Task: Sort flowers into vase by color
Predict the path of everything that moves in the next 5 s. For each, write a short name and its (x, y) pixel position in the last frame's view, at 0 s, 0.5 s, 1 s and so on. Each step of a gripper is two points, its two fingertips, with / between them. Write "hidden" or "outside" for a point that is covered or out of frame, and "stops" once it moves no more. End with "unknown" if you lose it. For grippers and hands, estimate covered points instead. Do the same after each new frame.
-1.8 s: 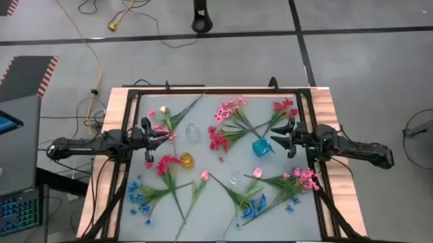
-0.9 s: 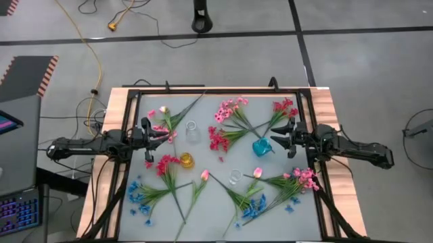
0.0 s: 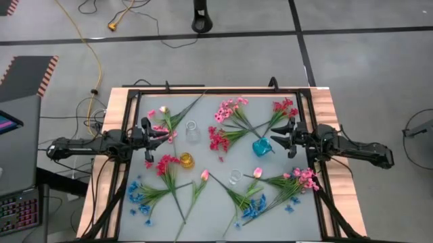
small red flower bunch: (280, 114) (280, 114) (280, 114) (280, 114) (280, 114) (280, 114) (280, 114) (279, 106) (279, 92) (279, 84) (278, 92)
robot's right gripper: (271, 136)/(271, 130) (275, 130)/(275, 125) (275, 111)/(277, 107) (280, 104)/(286, 105) (278, 115)/(285, 117) (273, 119)/(280, 121) (272, 120)/(276, 121) (274, 114)/(275, 114) (277, 100)/(278, 100) (274, 94)/(275, 94) (271, 107)/(272, 106)

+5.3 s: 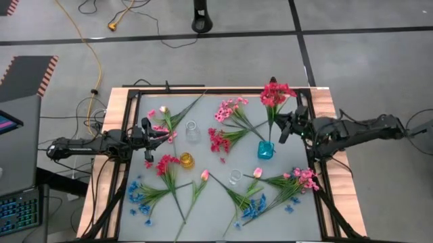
small red flower bunch: (275, 102) (269, 119) (267, 129) (267, 133) (267, 135) (267, 138) (265, 140) (262, 142) stops
robot's right gripper: (271, 114)/(271, 114) (266, 130)/(267, 129) (265, 140)/(265, 139) (265, 140)/(265, 138) (264, 143)/(266, 135) (266, 146)/(269, 135) (283, 137)/(285, 126) (285, 118)/(290, 106) (270, 117)/(273, 106) (278, 114)/(279, 107) (272, 114)/(273, 110)

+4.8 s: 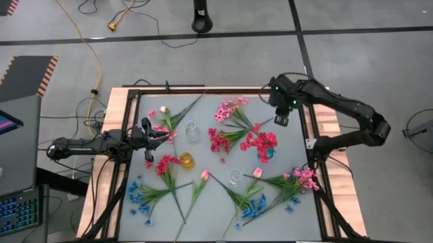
large red flower bunch: (230, 138) (230, 138) (230, 138) (230, 138) (229, 121) (228, 105) (231, 84) (230, 78) (229, 80) (230, 77) (231, 76)
robot's left gripper: (169, 134)/(169, 138) (169, 134)/(169, 138) (169, 134)/(169, 138) (169, 134)/(169, 138) (169, 134)/(169, 138) (166, 131)/(167, 134) (160, 122)/(160, 127) (180, 112)/(182, 121) (220, 102)/(224, 111) (242, 94)/(246, 102) (250, 89)/(254, 97)
robot's right gripper: (276, 113)/(277, 108) (267, 120)/(268, 116) (263, 127)/(263, 123) (261, 127)/(261, 124) (264, 124)/(264, 124) (264, 112)/(264, 112) (261, 99)/(261, 98) (256, 102)/(257, 101) stops

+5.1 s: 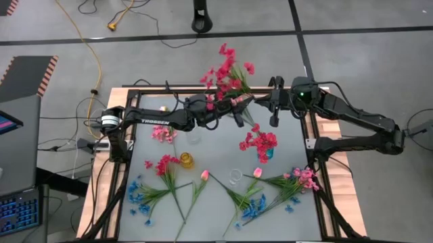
large red flower bunch: (231, 76) (231, 78) (232, 83) (233, 88) (235, 90) (241, 94) (248, 98) (253, 101) (254, 104) (256, 108) (255, 108)
robot's left gripper: (250, 88)/(253, 95) (252, 91)/(252, 91) (254, 97)/(254, 97) (255, 104)/(255, 104) (258, 109)/(258, 109) (259, 114)/(259, 114) (263, 123)/(263, 123) (262, 125)/(262, 125) (264, 129)/(264, 129) stops
robot's right gripper: (255, 101)/(255, 100) (255, 101)/(255, 99) (260, 102)/(262, 95) (276, 108)/(279, 100) (279, 113)/(282, 105) stops

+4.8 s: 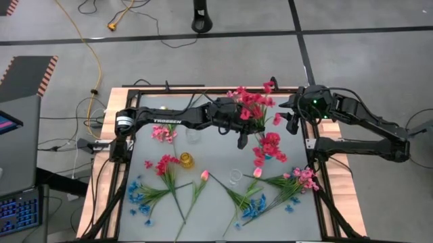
large red flower bunch: (256, 108) (255, 108) (258, 122) (258, 118) (261, 120) (262, 123) (261, 123) (260, 125) (259, 128) stops
robot's left gripper: (264, 130)/(264, 130) (264, 128)/(264, 132) (264, 135)/(263, 140) (263, 127)/(263, 133) (258, 125)/(259, 134) (245, 119)/(245, 130) (227, 121)/(226, 131) (209, 124)/(210, 135) (201, 132)/(203, 142) (204, 131)/(206, 141) (205, 131)/(206, 140)
robot's right gripper: (277, 114)/(280, 106) (277, 114)/(280, 106) (277, 114)/(280, 106) (277, 114)/(280, 106) (277, 114)/(280, 106) (278, 115)/(280, 108) (275, 115)/(279, 109) (269, 109)/(273, 103) (264, 114)/(269, 110) (255, 120)/(259, 117) (248, 122)/(252, 118)

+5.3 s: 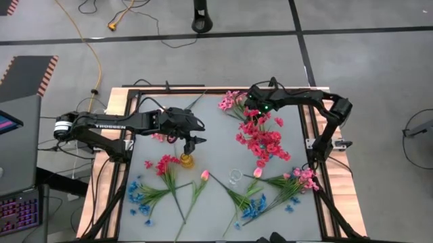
pink flower bunch: (238, 107) (237, 109) (236, 111) (237, 95) (237, 72) (237, 64) (233, 65) (233, 65) (234, 65) (235, 67) (230, 68)
robot's left gripper: (205, 131)/(206, 140) (205, 131)/(206, 140) (205, 131)/(207, 140) (208, 128)/(209, 138) (215, 113)/(218, 123) (224, 94)/(227, 102) (243, 84)/(246, 92) (243, 79)/(247, 88) (244, 81)/(246, 85) (245, 84)/(245, 84) (238, 86)/(238, 86)
robot's right gripper: (248, 122)/(251, 118) (249, 122)/(251, 119) (250, 120)/(251, 120) (252, 105)/(252, 104) (253, 87)/(253, 87) (250, 81)/(250, 81) (247, 83)/(247, 83) (244, 89)/(244, 88) (244, 90)/(244, 89) (244, 90)/(244, 89) (250, 84)/(253, 78)

